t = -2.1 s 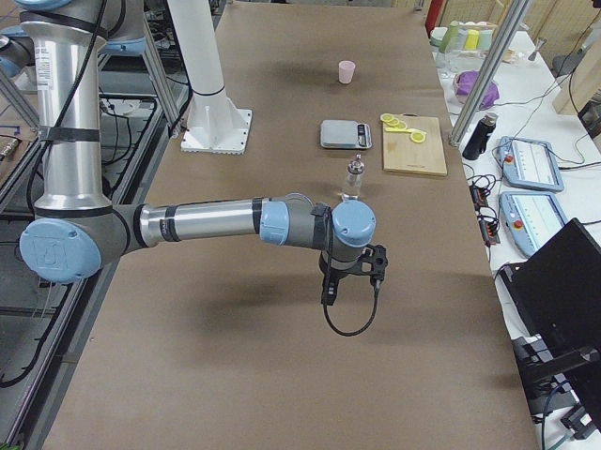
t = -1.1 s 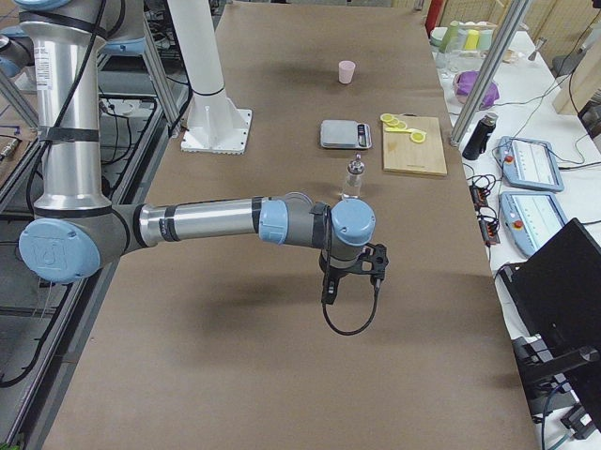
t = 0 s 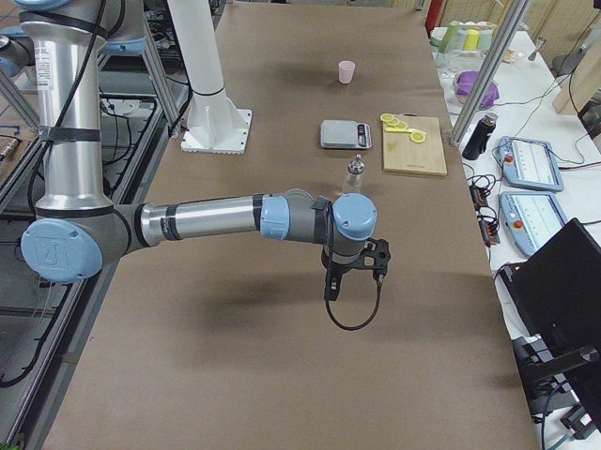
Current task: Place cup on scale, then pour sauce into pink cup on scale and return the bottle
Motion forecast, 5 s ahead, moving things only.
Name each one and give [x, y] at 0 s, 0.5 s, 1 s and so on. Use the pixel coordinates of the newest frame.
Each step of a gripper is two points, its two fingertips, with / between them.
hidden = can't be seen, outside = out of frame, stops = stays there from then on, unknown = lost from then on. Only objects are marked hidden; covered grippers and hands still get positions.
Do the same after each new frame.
pink cup: [347, 72] [347, 72] [347, 72] [347, 72] [347, 72] [347, 72] [347, 72] [347, 72] [352, 66] [356, 61] [360, 59]
robot's left gripper: outside/[349, 4] outside/[355, 3] [356, 22]/[358, 31] [353, 42]/[356, 50] [350, 48]/[353, 56] [350, 52]/[353, 60] [347, 58]/[349, 66] [344, 61]/[346, 68] [343, 65]/[343, 67] [349, 54]/[349, 54] [356, 54]/[356, 54]
robot's right gripper: [333, 261]/[329, 293] [336, 259]/[332, 291] [337, 257]/[334, 289] [337, 257]/[334, 289] [337, 257]/[334, 289] [337, 258]/[333, 290] [336, 258]/[333, 291] [336, 259]/[332, 291] [335, 259]/[332, 292] [337, 257]/[334, 289] [343, 249]/[341, 281]

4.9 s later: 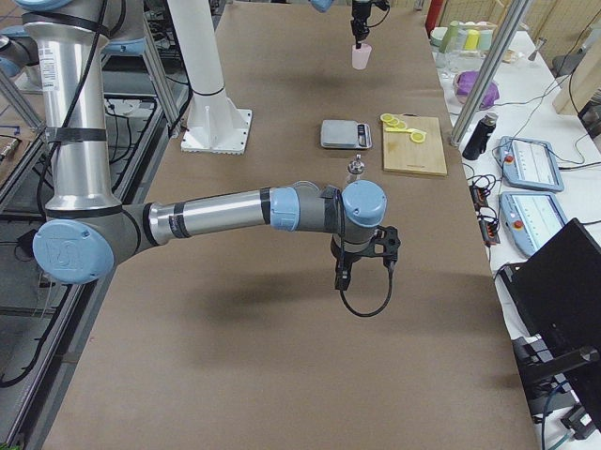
pink cup: [361, 56] [357, 82] [357, 103] [347, 115] hidden hidden hidden hidden hidden [336, 123] [336, 123]
robot's left gripper: [356, 52]/[356, 52] [351, 75]/[352, 75] [353, 96]/[354, 96] [342, 111]/[342, 111] [335, 115]/[335, 115] [334, 113]/[335, 115] [341, 94]/[349, 101] [351, 68]/[360, 77] [351, 63]/[360, 72] stops
robot's right gripper: [342, 250]/[340, 282] [346, 244]/[344, 277] [356, 226]/[361, 258] [355, 204]/[363, 234] [353, 193]/[359, 222] [353, 189]/[361, 217] [354, 176]/[362, 204] [348, 155]/[355, 180] [335, 149]/[341, 172] [315, 155]/[321, 176] [320, 159]/[326, 178]

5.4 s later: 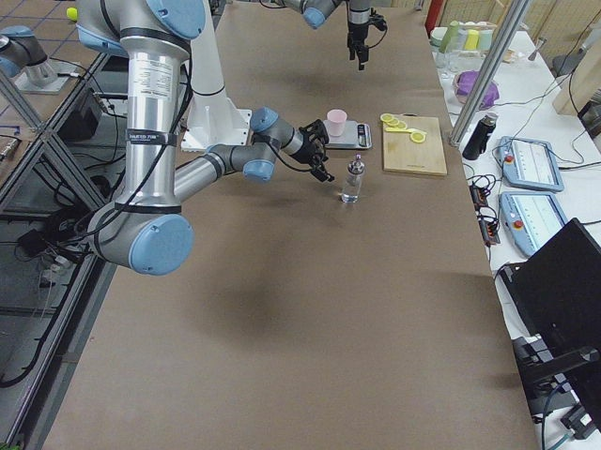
clear glass sauce bottle: [352, 181] [352, 181] [352, 181] [352, 181] [352, 181] [352, 181] [354, 179] [360, 172] [364, 162] [361, 144] [357, 138]
robot's left gripper: [351, 63]/[359, 72] [352, 63]/[360, 73] [352, 65]/[360, 74] [352, 65]/[360, 75] [352, 66]/[360, 75] [352, 66]/[361, 76] [353, 66]/[361, 75] [353, 66]/[361, 75] [356, 62]/[364, 71] [365, 49]/[373, 58] [366, 47]/[373, 56]
robot's right gripper: [328, 162]/[333, 180] [330, 167]/[336, 184] [334, 171]/[340, 187] [338, 174]/[345, 190] [344, 175]/[351, 190] [348, 174]/[356, 189] [351, 175]/[357, 189] [355, 175]/[361, 185] [366, 159]/[373, 168] [365, 141]/[371, 143] [353, 142]/[359, 137]

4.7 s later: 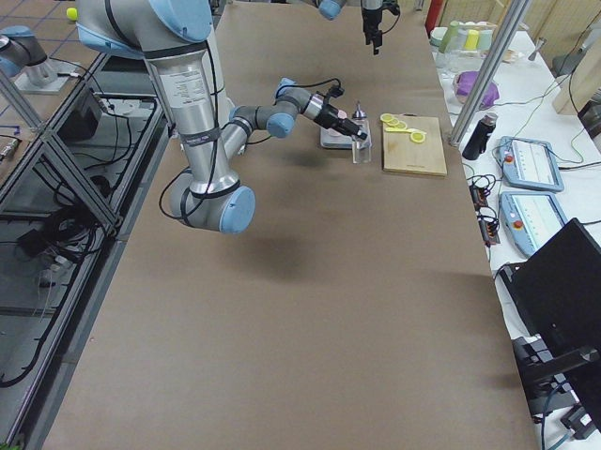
clear glass sauce bottle: [361, 138] [354, 138] [352, 138] [352, 137] [352, 135] [353, 134] [354, 133] [354, 135] [357, 140] [362, 148] [367, 163]
robot's right gripper: [360, 140]/[367, 139] [352, 142]/[358, 134] [352, 142]/[357, 131] [351, 140]/[356, 128] [353, 139]/[358, 126] [355, 139]/[359, 125] [356, 136]/[359, 122] [355, 137]/[359, 125] [354, 138]/[359, 133] [361, 144]/[368, 145] [367, 170]/[372, 179]

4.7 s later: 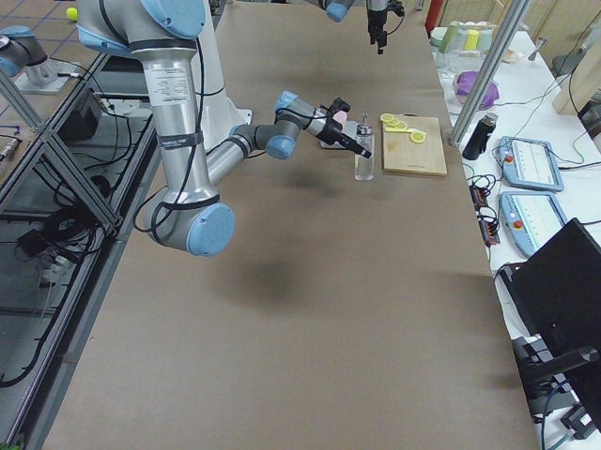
clear glass sauce bottle: [364, 151] [368, 169] [372, 188] [372, 194] [371, 197] [370, 201] [368, 202] [366, 203] stops
robot's right gripper: [364, 152]/[370, 156] [367, 178]/[372, 189] [373, 186]/[377, 200] [373, 194]/[376, 208] [372, 196]/[375, 209] [370, 196]/[374, 210] [370, 197]/[373, 211] [369, 197]/[373, 211] [366, 192]/[372, 211] [353, 191]/[359, 210] [344, 177]/[350, 198]

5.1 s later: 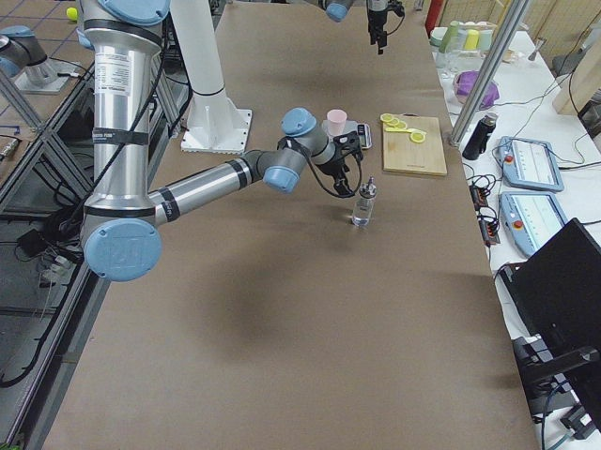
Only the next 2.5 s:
robot's left gripper: [371, 47]/[378, 56] [371, 47]/[378, 56] [379, 26]/[382, 37] outside outside outside
robot's right gripper: [347, 174]/[351, 196] [371, 171]/[377, 194] [381, 215]/[392, 239] [367, 263]/[375, 293] [356, 277]/[359, 310] [353, 279]/[354, 313]

